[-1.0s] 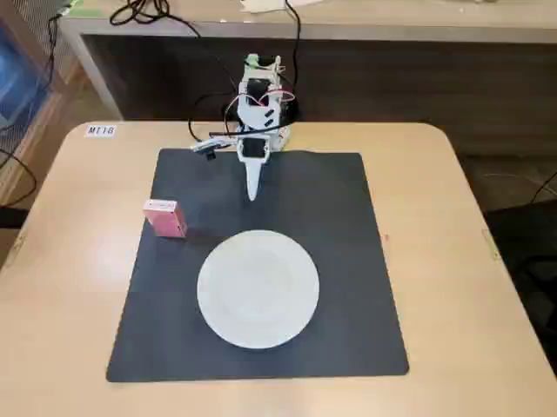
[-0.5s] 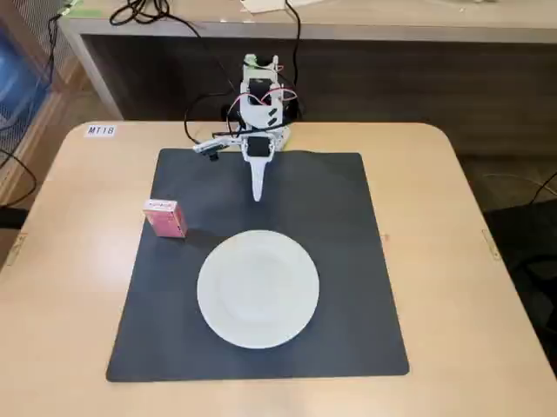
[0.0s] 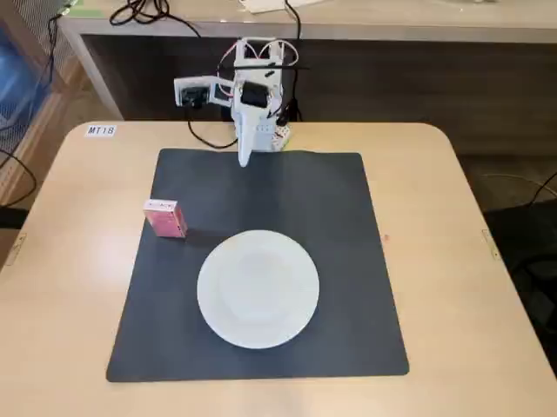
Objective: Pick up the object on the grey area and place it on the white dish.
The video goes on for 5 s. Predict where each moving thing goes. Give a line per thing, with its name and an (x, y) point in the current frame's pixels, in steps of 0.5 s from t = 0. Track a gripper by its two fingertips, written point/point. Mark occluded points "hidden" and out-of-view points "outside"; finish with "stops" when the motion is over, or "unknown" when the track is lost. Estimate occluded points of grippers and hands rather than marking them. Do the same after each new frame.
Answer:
small pink box: (165, 218) (165, 218) (165, 218) (165, 218) (165, 218) (165, 218) (172, 228) (185, 239) (221, 255) (257, 272) (256, 272)
white robot gripper: (243, 166)/(245, 163) (184, 160)/(187, 158) (174, 176)/(176, 173) (159, 203)/(172, 185) (145, 223)/(171, 188) (149, 239)/(171, 204) (164, 243)/(176, 220) (184, 250)/(187, 236) (223, 266)/(222, 251) (261, 281)/(258, 267) (264, 289)/(257, 267)

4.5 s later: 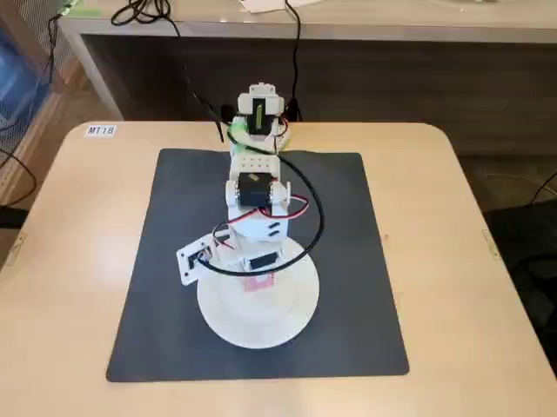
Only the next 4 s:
white robot gripper: (261, 281)/(258, 267) (264, 289)/(257, 267) (266, 297)/(256, 267) (269, 305)/(256, 268) (262, 263)/(254, 237) (256, 221)/(253, 207) (251, 188)/(252, 184) (252, 193)/(252, 190) (253, 199)/(253, 195)

